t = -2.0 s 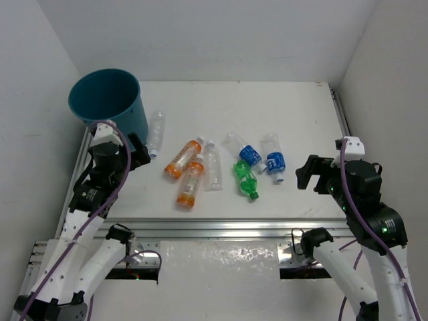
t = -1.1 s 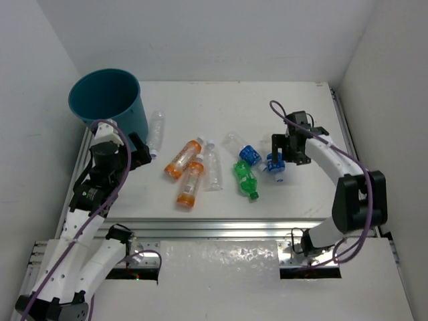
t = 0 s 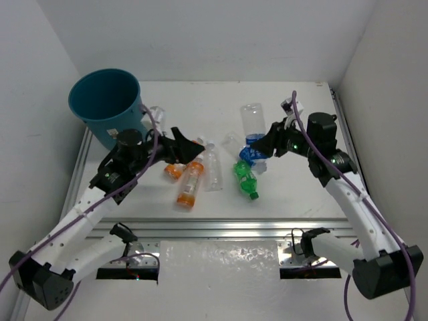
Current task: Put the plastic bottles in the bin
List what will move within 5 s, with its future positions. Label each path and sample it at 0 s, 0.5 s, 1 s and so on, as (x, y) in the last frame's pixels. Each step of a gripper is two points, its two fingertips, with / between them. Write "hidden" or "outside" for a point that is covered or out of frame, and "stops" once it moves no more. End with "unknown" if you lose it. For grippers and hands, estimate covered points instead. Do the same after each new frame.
blue-label bottle: (255, 136) (231, 149) (201, 115) (167, 112) (133, 109) (120, 110) (113, 112) (115, 112) (113, 113) (118, 112) (117, 113)
blue-label bottle: (244, 151) (244, 151) (244, 151) (244, 151) (244, 151) (245, 145) (246, 137) (242, 142) (231, 126) (105, 70) (99, 95)
robot's left gripper: (189, 147)/(204, 149) (239, 142)/(248, 152) (207, 107)/(220, 108) (68, 63)/(80, 52) (77, 73)/(99, 56) (95, 99)/(122, 87) (153, 118)/(174, 114) (226, 132)/(238, 139) (237, 125)/(242, 129) (67, 55)/(77, 46) (79, 81)/(102, 66)
robot's right gripper: (253, 144)/(259, 141) (236, 172)/(236, 166) (238, 168)/(247, 154) (247, 169)/(263, 158) (245, 161)/(265, 155) (244, 152)/(257, 147) (263, 151)/(270, 150) (242, 151)/(244, 146) (241, 160)/(245, 146) (255, 155)/(273, 148) (246, 161)/(265, 158)

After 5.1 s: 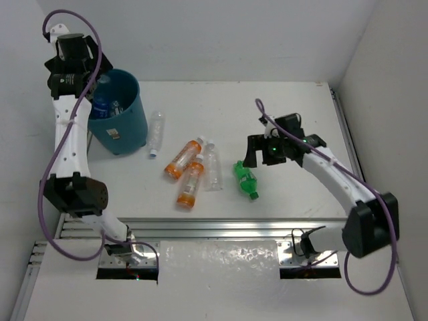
blue-label bottle: (102, 101) hidden (101, 112) (101, 112) (101, 112) (101, 112) hidden hidden hidden hidden hidden
green bottle: (245, 179) (245, 181) (241, 165) (235, 169) (237, 168) (227, 153) hidden hidden hidden hidden hidden
clear bottle: (213, 167) (213, 167) (213, 167) (213, 167) (213, 167) (213, 167) (213, 167) (213, 167) (214, 166) (216, 166) (236, 160)
robot's left gripper: (80, 78)/(104, 63) (116, 92)/(143, 86) (186, 146)/(199, 147) (231, 157)/(238, 169) (243, 160)/(247, 168) (230, 146)/(239, 152) (100, 63)/(117, 53) (82, 72)/(107, 59) (85, 95)/(113, 82) (98, 110)/(125, 101) (160, 122)/(181, 121)
robot's right gripper: (244, 164)/(263, 161) (241, 185)/(252, 182) (235, 171)/(245, 165) (231, 181)/(234, 169) (232, 181)/(234, 169) (234, 180)/(240, 159) (246, 166)/(262, 151) (245, 168)/(263, 154) (215, 164)/(235, 160) (210, 174)/(226, 170) (236, 172)/(245, 170)

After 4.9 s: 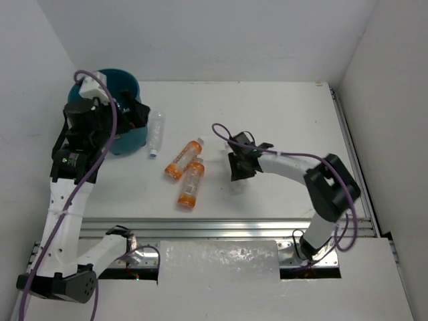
clear bottle: (235, 168) (239, 143) (186, 120) (98, 64) (106, 92) (115, 105) (118, 109) stops
clear bottle: (156, 134) hidden hidden (156, 134) (156, 134) (156, 134) hidden hidden hidden hidden (174, 123)
robot's left gripper: (128, 114)/(152, 109) (222, 143)/(232, 152) (242, 137)/(248, 142) (84, 46)/(97, 37) (87, 75)/(110, 62) (164, 59)/(192, 57) (169, 94)/(190, 98) (156, 106)/(176, 109) (156, 119)/(175, 122) (163, 123)/(173, 124) (175, 108)/(186, 109)
robot's right gripper: (234, 178)/(240, 176) (237, 162)/(242, 155) (235, 178)/(242, 158) (251, 169)/(270, 156) (253, 173)/(271, 159) (252, 175)/(270, 160) (249, 181)/(266, 167) (247, 183)/(262, 169) stops

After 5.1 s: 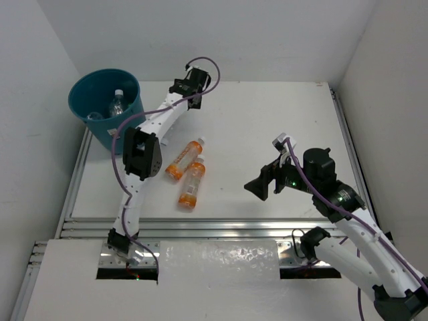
clear bottle: (174, 123) (111, 77) (108, 83) (126, 105) (125, 109) (124, 111) (124, 111) (124, 111) hidden (124, 111) hidden
orange-label bottle: (184, 159) (184, 159) (184, 159) (184, 159) (187, 160) (189, 162) (186, 161) (182, 152) (161, 112) (106, 69) (102, 79)
orange-label bottle: (192, 183) (192, 183) (192, 183) (192, 183) (192, 185) (195, 187) (198, 187) stops
robot's left gripper: (180, 103)/(192, 104) (131, 32)/(147, 27) (68, 29)/(82, 19) (90, 66)/(113, 50) (187, 127)/(209, 129) (191, 147)/(209, 149) (194, 150)/(204, 151) (182, 140)/(193, 140) (160, 86)/(173, 83) (66, 38)/(78, 28) (69, 64)/(92, 47)

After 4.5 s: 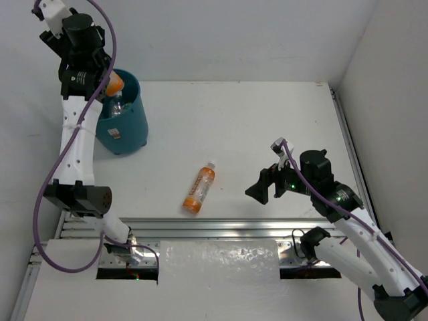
orange-label bottle: (104, 70) (102, 80) (99, 89) (98, 95) stops
orange-label bottle: (200, 188) (199, 188) (199, 187) (199, 186) (192, 137) (129, 70) (98, 57) (94, 57) (89, 54) (83, 45) (88, 44)
robot's left gripper: (66, 41)/(78, 30) (70, 63)/(93, 46) (182, 137)/(206, 140) (193, 182)/(212, 189) (203, 151)/(211, 153) (94, 35)/(105, 29) (82, 50)/(91, 45) (83, 50)/(93, 45) (76, 38)/(86, 33) (73, 32)/(82, 27) (78, 30)/(87, 26)
robot's right gripper: (246, 191)/(261, 178) (246, 191)/(260, 178) (248, 190)/(263, 177) (252, 190)/(267, 176) (254, 190)/(269, 176) (254, 190)/(269, 176) (253, 191)/(268, 176) (252, 190)/(267, 176) (251, 191)/(266, 176) (249, 191)/(263, 177) (247, 190)/(262, 177)

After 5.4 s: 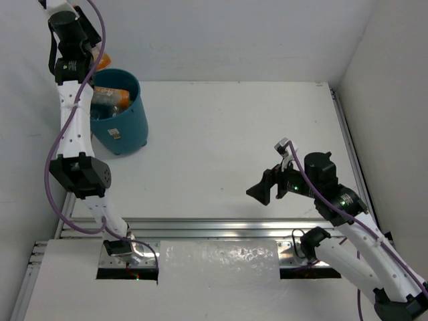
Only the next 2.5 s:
orange-label bottle: (89, 44) (94, 55) (96, 64) (100, 98) (99, 103) (98, 104)
robot's left gripper: (80, 29)/(89, 25) (85, 45)/(94, 41) (89, 55)/(98, 50) (93, 96)/(100, 89) (83, 90)/(101, 70) (109, 124)/(133, 113)
robot's right gripper: (247, 191)/(262, 178) (247, 190)/(261, 177) (247, 190)/(261, 177) (246, 191)/(261, 178) (246, 191)/(260, 178) (273, 165)/(298, 159)

